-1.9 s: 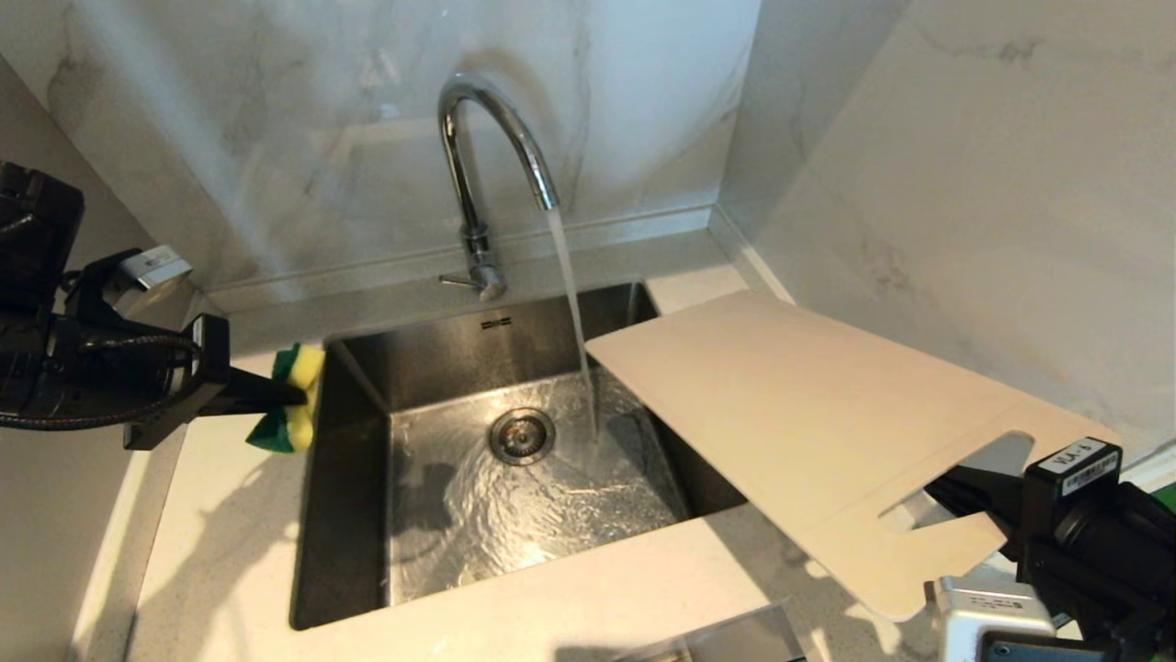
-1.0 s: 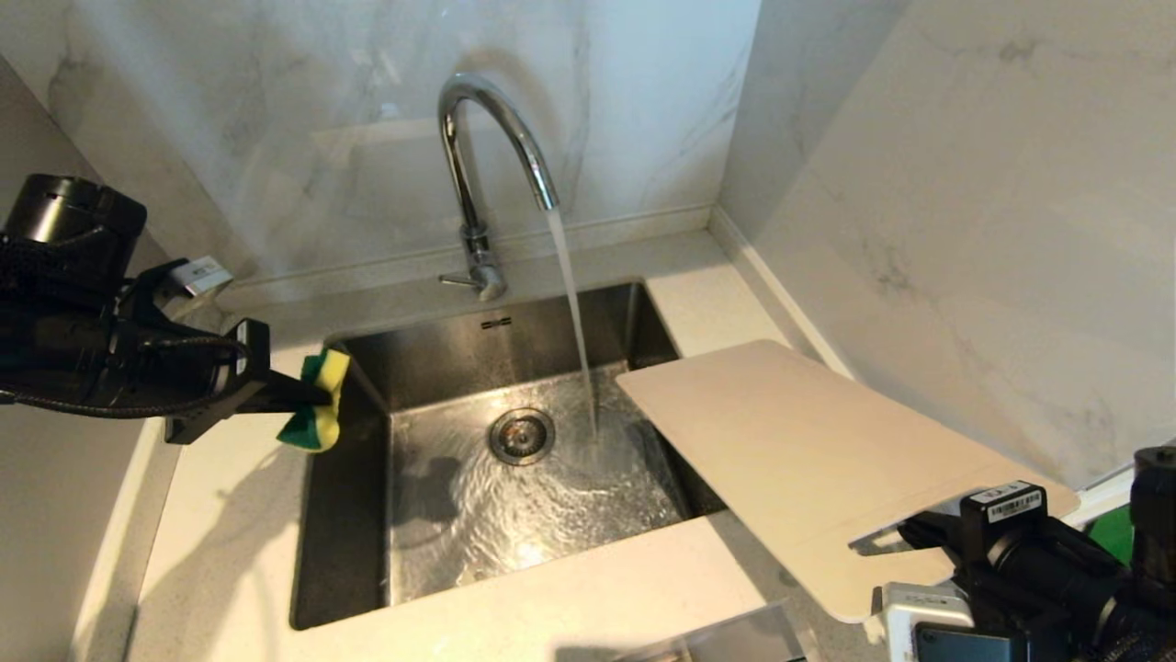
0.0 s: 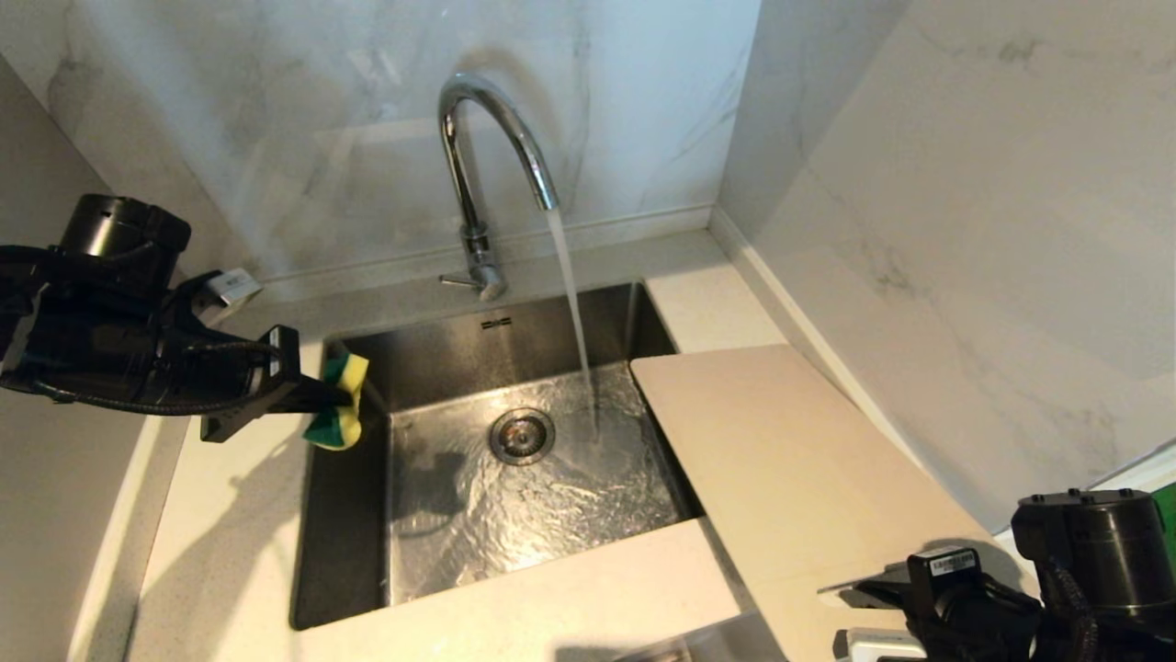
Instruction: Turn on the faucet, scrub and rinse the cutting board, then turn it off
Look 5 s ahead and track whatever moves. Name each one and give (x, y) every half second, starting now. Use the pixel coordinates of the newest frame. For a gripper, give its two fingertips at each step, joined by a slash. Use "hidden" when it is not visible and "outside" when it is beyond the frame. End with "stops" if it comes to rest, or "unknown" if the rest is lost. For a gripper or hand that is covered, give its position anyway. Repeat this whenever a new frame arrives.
beige cutting board: (808, 493) (795, 502) (785, 502) (762, 504) (752, 503) (745, 502) stops
green and yellow sponge: (338, 401) (346, 399) (353, 393) (360, 395) (371, 399) (378, 402) stops
robot's left gripper: (339, 407)/(341, 406) (347, 405)/(349, 404) (357, 398)/(358, 397) (362, 401)/(363, 400) (373, 407)/(374, 405) (380, 408)/(382, 407) stops
robot's right gripper: (873, 619)/(870, 602) (864, 655)/(859, 635) outside/(847, 643) outside/(812, 655) outside outside outside outside outside outside outside

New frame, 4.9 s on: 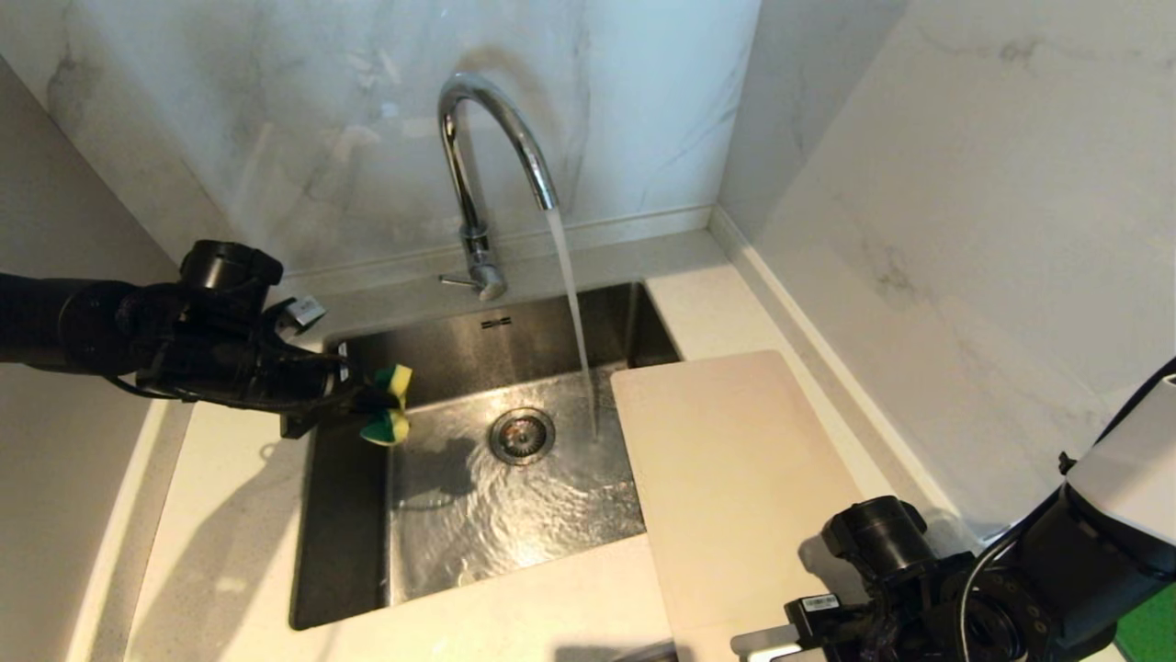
green and yellow sponge: (386, 405) (386, 403) (379, 391) (371, 381) (359, 379) (339, 379) (324, 379) (312, 379) (303, 379) stops
robot's left gripper: (389, 410)/(390, 409) (388, 407)/(390, 406) (384, 398)/(386, 397) (375, 386)/(376, 385) (363, 383)/(364, 382) (342, 385)/(343, 383) (325, 386)/(327, 385) (311, 387)/(313, 386) stops
robot's right gripper: outside outside/(774, 651) outside/(777, 642) outside/(781, 618) outside/(781, 588) (793, 644)/(793, 586) (812, 562)/(812, 560) (865, 480)/(867, 479) (1020, 503)/(1022, 503) (1170, 599)/(1173, 599) outside

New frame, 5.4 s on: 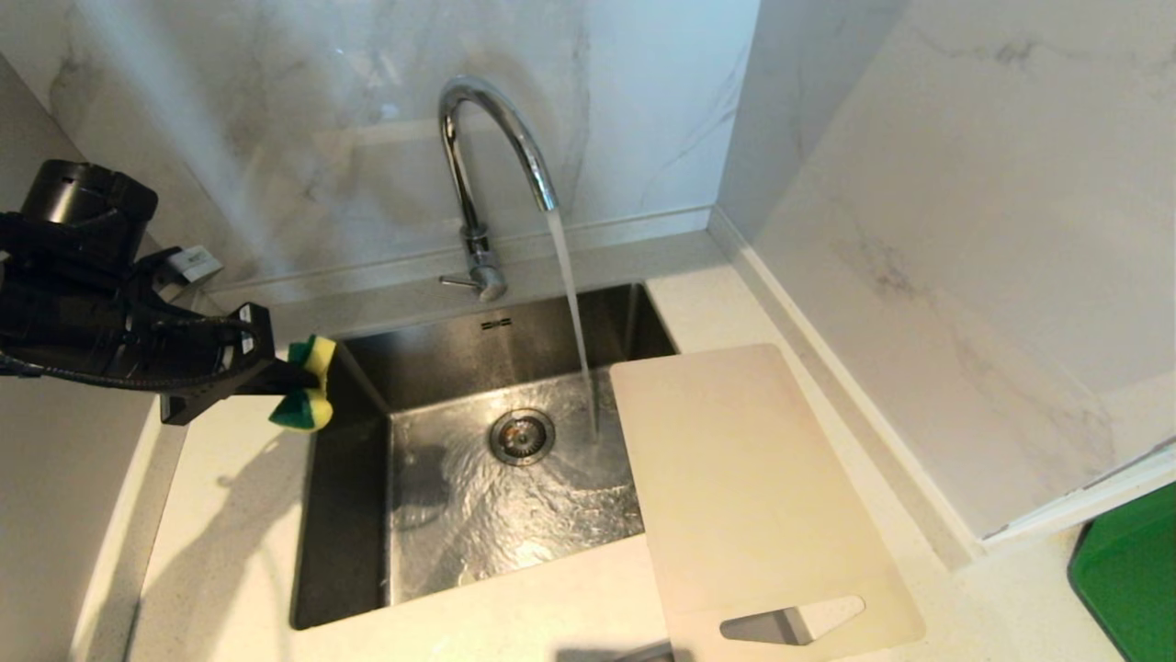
green and yellow sponge: (305, 383) (308, 386) (309, 386) (308, 387) (307, 387) (301, 390) (265, 436) (231, 516) (219, 571) (223, 595) (229, 601)
robot's left gripper: (307, 390)/(308, 389) (310, 392)/(312, 391) (310, 393)/(312, 392) (311, 396)/(313, 395) (311, 397)/(313, 396) (307, 394)/(308, 393) (266, 440)/(268, 439) (231, 522)/(233, 521) (217, 589)/(219, 588) (224, 598)/(226, 597) (230, 604)/(232, 603)

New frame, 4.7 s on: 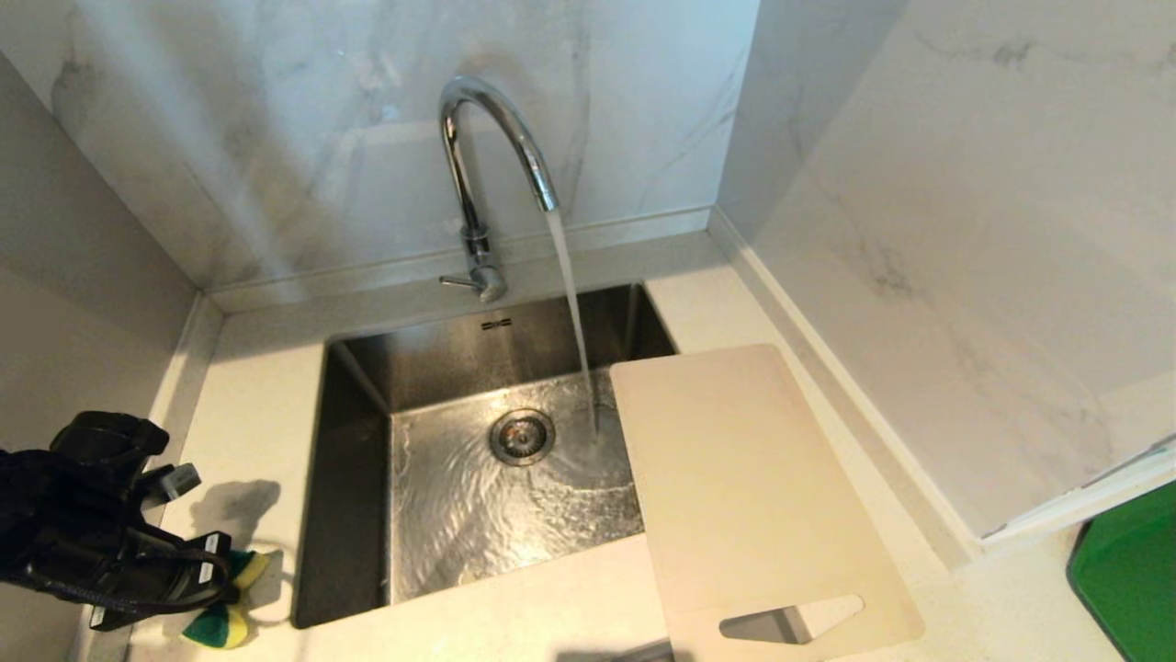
robot's left gripper: (228, 603)/(230, 602) (228, 608)/(235, 606) (199, 614)/(260, 590) (177, 571)/(259, 539) (165, 503)/(223, 481) (169, 443)/(170, 443) (153, 395)/(155, 394) (199, 344)/(200, 343) (263, 331)/(264, 330) (331, 288)/(332, 287) (408, 240)/(409, 240)

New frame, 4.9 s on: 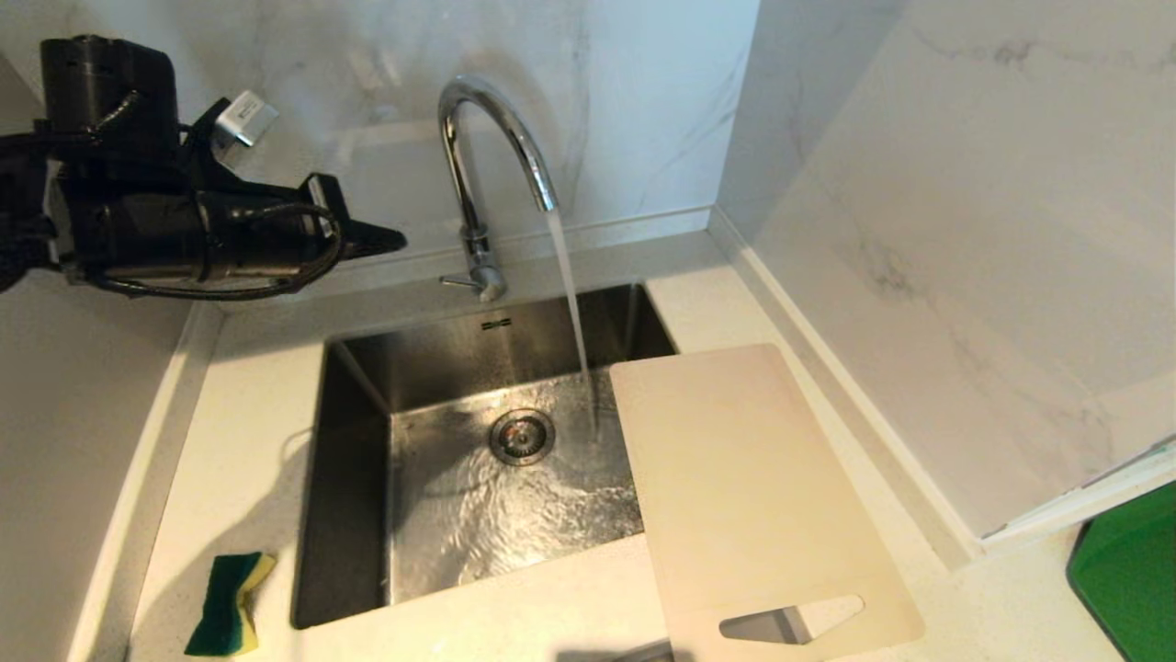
robot's left gripper: (396, 246)/(397, 245) (448, 230)/(449, 229) (467, 215)/(468, 214) (479, 228)/(480, 227) (488, 251)/(489, 250) (499, 271)/(500, 270) (504, 289)/(505, 288) (505, 290)/(505, 290) (501, 290)/(502, 290) (492, 283)/(493, 283) (478, 278)/(479, 277)

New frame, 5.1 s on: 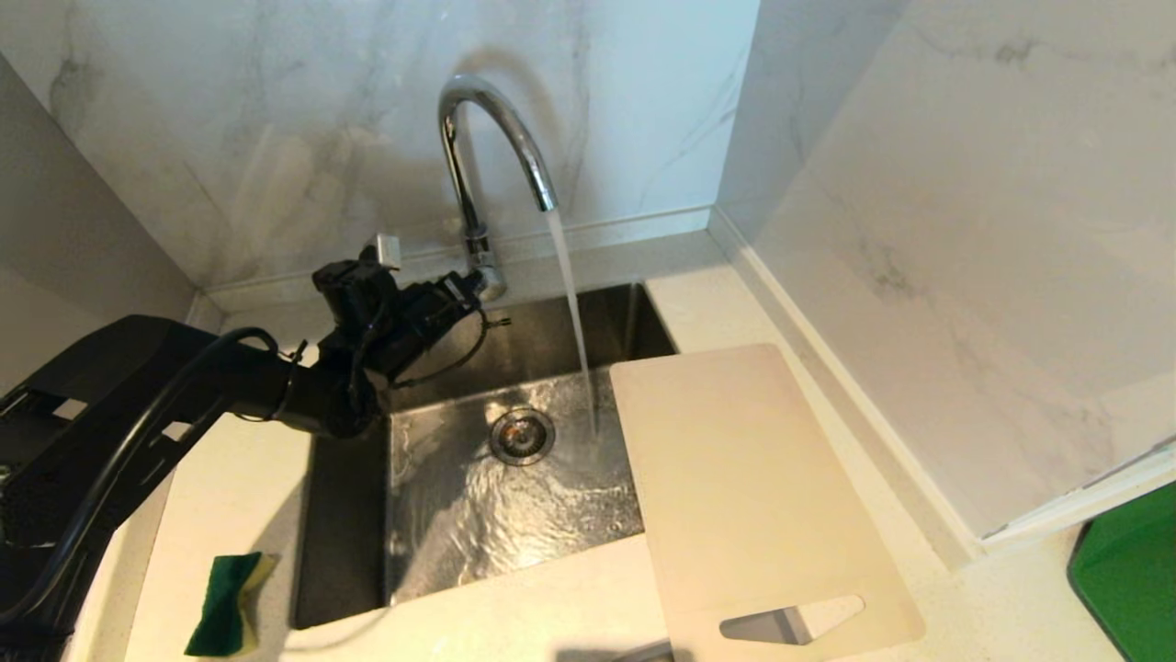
robot's left gripper: (477, 277)/(478, 276) (468, 271)/(468, 270) (464, 269)/(464, 269) (455, 267)/(456, 266) (452, 267)/(453, 267) (450, 262)/(451, 261) (455, 245)/(456, 245) (437, 203)/(438, 202) (363, 174)/(364, 173) (273, 172)/(274, 172) (170, 174)/(172, 174)

